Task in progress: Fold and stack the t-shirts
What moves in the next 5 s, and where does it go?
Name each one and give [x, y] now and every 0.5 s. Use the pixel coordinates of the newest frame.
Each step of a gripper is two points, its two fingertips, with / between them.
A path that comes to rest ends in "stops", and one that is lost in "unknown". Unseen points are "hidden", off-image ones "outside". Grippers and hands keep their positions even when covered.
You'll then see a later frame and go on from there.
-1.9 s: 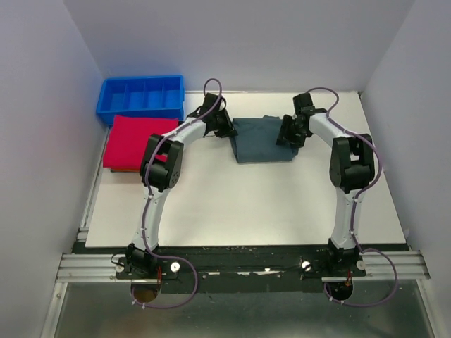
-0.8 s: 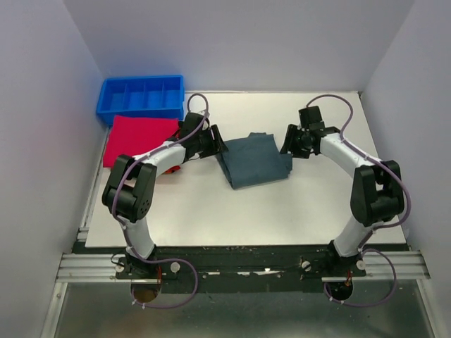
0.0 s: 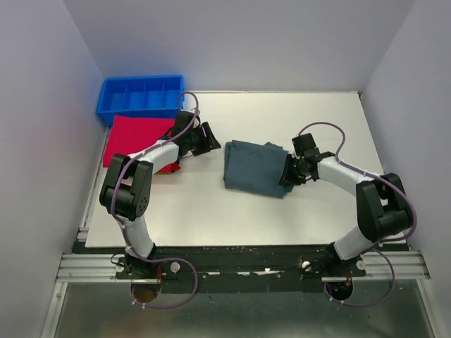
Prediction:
robot's left gripper: [210, 150]/[220, 146] [218, 154]/[227, 152] [227, 141]/[236, 139] [238, 143]/[240, 143] [239, 142]/[239, 142] [238, 141]/[238, 141] [231, 137]/[231, 137] [224, 141]/[234, 139] [218, 146]/[231, 143] [229, 145]/[229, 145] [230, 146]/[230, 146]
robot's right gripper: [281, 183]/[283, 183] [282, 167]/[291, 169] [284, 161]/[292, 164] [286, 159]/[292, 161] [287, 159]/[287, 159] [289, 151]/[289, 151] [282, 149]/[282, 149] [276, 149]/[287, 153] [274, 151]/[284, 155] [272, 152]/[279, 155] [272, 155]/[272, 155]

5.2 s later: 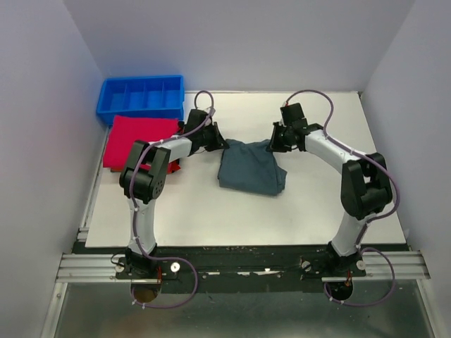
folded grey-blue t-shirt: [250, 168] [245, 161] [221, 151] [161, 143] [143, 143] [137, 140] [137, 138] [143, 139] stops
robot's left gripper: [228, 146]/[228, 146] [220, 138]/[220, 138] [188, 129]/[188, 129] [121, 120]/[121, 120] [100, 125]/[100, 125] [93, 120]/[93, 120] [98, 114]/[98, 114] [107, 120]/[119, 111] [106, 111]/[106, 111] [124, 144]/[124, 144] [114, 132]/[114, 132]
robot's right gripper: [269, 149]/[269, 149] [269, 148]/[269, 148] [246, 141]/[246, 141] [189, 133]/[189, 133] [166, 132]/[166, 132] [159, 128]/[159, 128] [161, 125]/[161, 125] [165, 123]/[176, 122] [156, 134]/[156, 134] [164, 155]/[164, 155] [166, 153]/[166, 153]

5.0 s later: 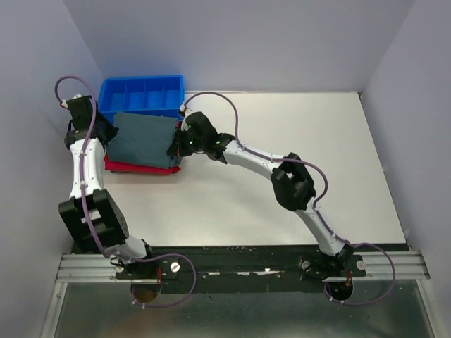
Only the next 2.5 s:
robot's left gripper: [114, 132]/[114, 132] [127, 150]/[127, 150] [123, 130]/[123, 130] [181, 170]/[199, 164] [184, 172]/[202, 170] [194, 170]/[211, 171]
robot's right gripper: [167, 154]/[167, 154] [162, 159]/[162, 159] [194, 171]/[195, 171] [251, 171]/[271, 166] [273, 182]/[295, 179] [271, 182]/[293, 179]

